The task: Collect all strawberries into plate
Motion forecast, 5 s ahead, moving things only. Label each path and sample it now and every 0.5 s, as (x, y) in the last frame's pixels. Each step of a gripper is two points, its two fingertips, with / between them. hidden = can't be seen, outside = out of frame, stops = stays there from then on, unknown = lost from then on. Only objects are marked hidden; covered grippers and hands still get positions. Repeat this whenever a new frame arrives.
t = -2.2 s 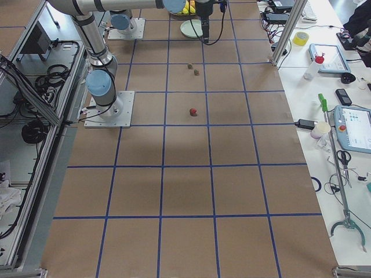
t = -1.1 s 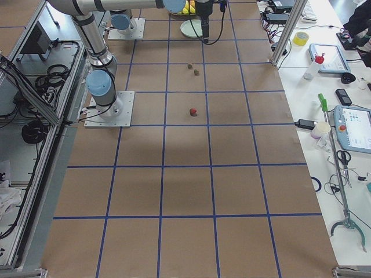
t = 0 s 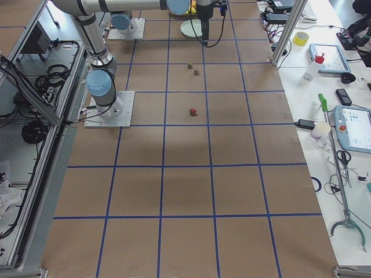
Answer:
robot's right gripper: (205, 34)/(206, 45) (206, 38)/(207, 49) (201, 50)/(201, 59) (194, 59)/(191, 68) (194, 58)/(190, 66) (194, 60)/(189, 69) (193, 62)/(189, 69) (192, 65)/(190, 69) (197, 57)/(195, 61) (192, 47)/(191, 51) (189, 47)/(187, 51)

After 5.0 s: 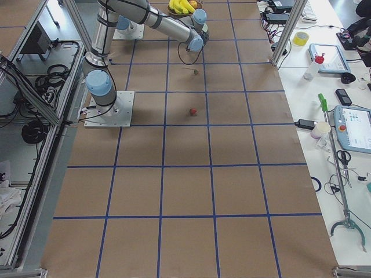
small dark strawberry: (197, 72) (197, 72) (197, 72) (197, 72) (197, 72) (197, 72) (197, 72) (195, 67) (192, 60) (191, 55) hidden
robot's right gripper: (189, 47)/(187, 51) (191, 46)/(188, 55) (198, 54)/(197, 63) (198, 64)/(199, 72) (198, 66)/(198, 76) (196, 69)/(196, 77) (196, 71)/(196, 75) (193, 56)/(192, 60) (191, 51)/(190, 56) (196, 51)/(196, 61) (202, 67)/(202, 76)

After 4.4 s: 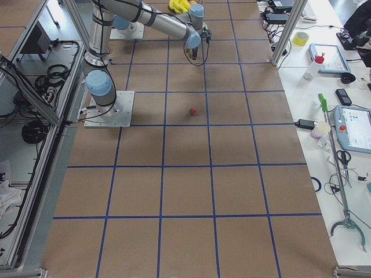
bright red strawberry: (193, 112) (193, 112) (193, 112) (193, 112) (193, 112) (193, 112) (193, 112) hidden hidden hidden (185, 56)
robot's right gripper: (195, 50)/(195, 60) (202, 63)/(202, 72) (202, 85)/(202, 95) (196, 100)/(195, 112) (192, 104)/(191, 116) (192, 108)/(192, 115) (193, 107)/(193, 112) (194, 79)/(194, 83) (184, 55)/(184, 59) (180, 52)/(180, 56) (184, 48)/(184, 59)

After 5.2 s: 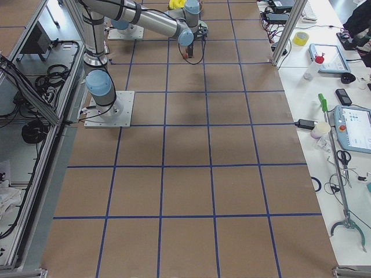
small dark strawberry: (191, 55) (191, 55) (191, 55) (191, 55) (191, 55) (193, 54) (196, 52) (199, 50) hidden hidden hidden
robot's left gripper: outside (200, 8)/(201, 13) (198, 27)/(200, 33) (194, 40)/(199, 47) (193, 47)/(199, 54) (189, 52)/(195, 58) (191, 54)/(193, 58) (199, 47)/(201, 50) (203, 30)/(205, 32) (194, 25)/(195, 27) (192, 23)/(194, 28)
robot's right gripper: (191, 47)/(191, 57) (201, 36)/(201, 47) (200, 23)/(200, 35) (201, 20)/(201, 32) (201, 24)/(203, 34) (201, 25)/(201, 35) (198, 23)/(199, 33) stops

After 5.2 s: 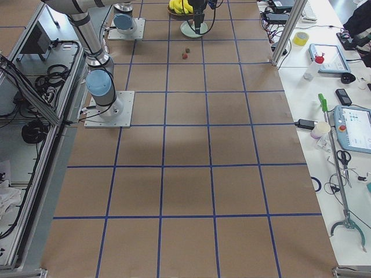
small dark strawberry: (187, 50) (187, 50) (187, 50) (187, 50) (187, 49) hidden hidden hidden (190, 34) hidden hidden
robot's left gripper: (194, 22)/(197, 28) (194, 32)/(201, 37) (185, 42)/(195, 47) (182, 46)/(190, 51) (184, 49)/(187, 51) (193, 40)/(196, 42) (198, 26)/(200, 28) (193, 23)/(194, 26) (192, 19)/(196, 26) (193, 25)/(199, 32) (190, 41)/(193, 49)

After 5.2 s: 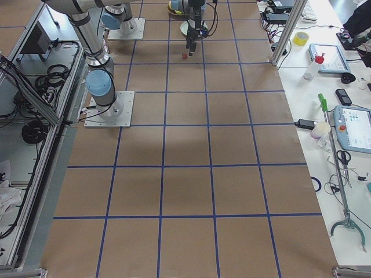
bright red strawberry: (185, 56) (185, 56) (185, 56) hidden hidden hidden hidden (192, 25) stops
robot's left gripper: (187, 48)/(190, 55) (182, 52)/(185, 59) (181, 55)/(182, 57) (187, 49)/(188, 50) (196, 30)/(197, 32) (193, 19)/(194, 20) (191, 15)/(193, 19) outside/(201, 4) outside outside outside

